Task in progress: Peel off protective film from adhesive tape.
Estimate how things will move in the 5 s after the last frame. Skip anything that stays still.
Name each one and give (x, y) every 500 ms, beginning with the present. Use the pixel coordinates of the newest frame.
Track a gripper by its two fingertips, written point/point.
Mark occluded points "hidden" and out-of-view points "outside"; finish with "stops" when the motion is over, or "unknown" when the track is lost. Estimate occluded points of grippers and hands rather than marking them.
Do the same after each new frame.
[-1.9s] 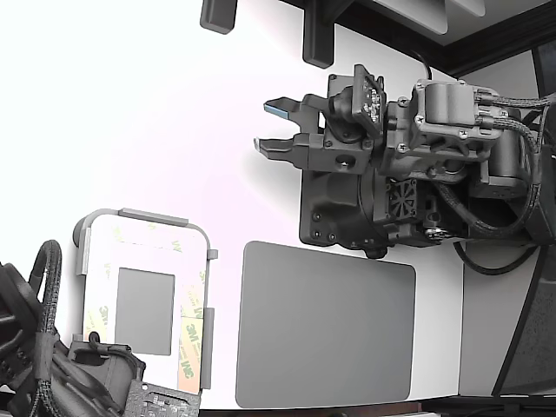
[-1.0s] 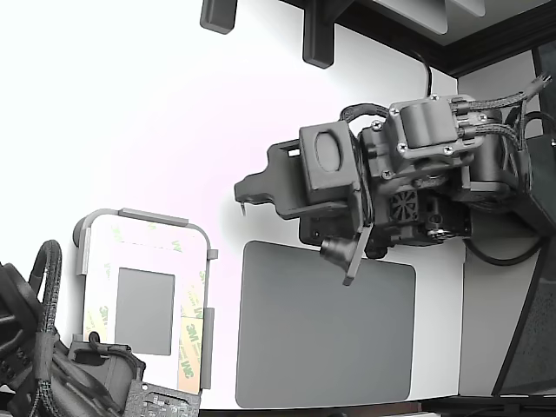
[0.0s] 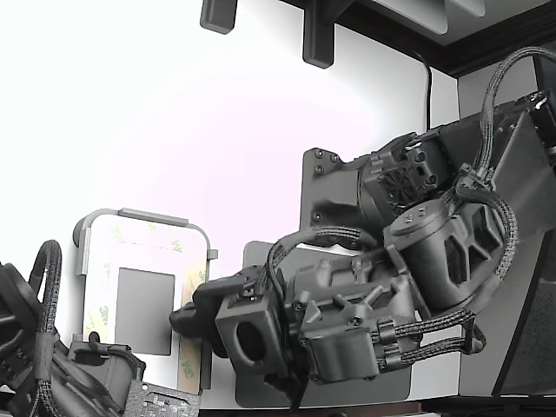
right gripper: (171, 318)/(175, 320) (164, 359)/(169, 359) (157, 368)/(161, 366) (156, 372)/(161, 370) (156, 375)/(161, 373) (157, 376)/(161, 374) stops

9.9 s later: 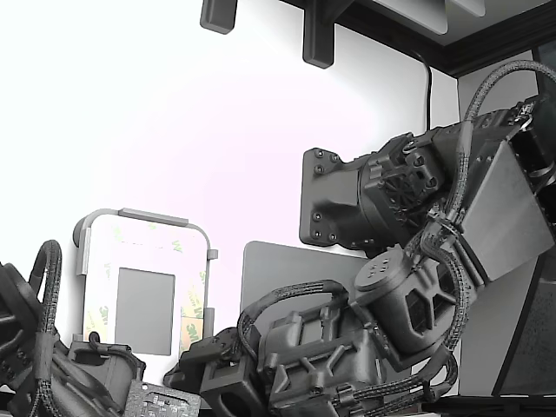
right gripper: (164, 379)/(168, 377) (163, 380)/(168, 378) (165, 380)/(169, 378) (168, 379)/(172, 377) (170, 378)/(173, 377) (169, 377)/(173, 375) (167, 373)/(171, 372) (164, 369)/(168, 367) (164, 362)/(169, 361) (204, 330)/(211, 315) (234, 193)/(232, 221)

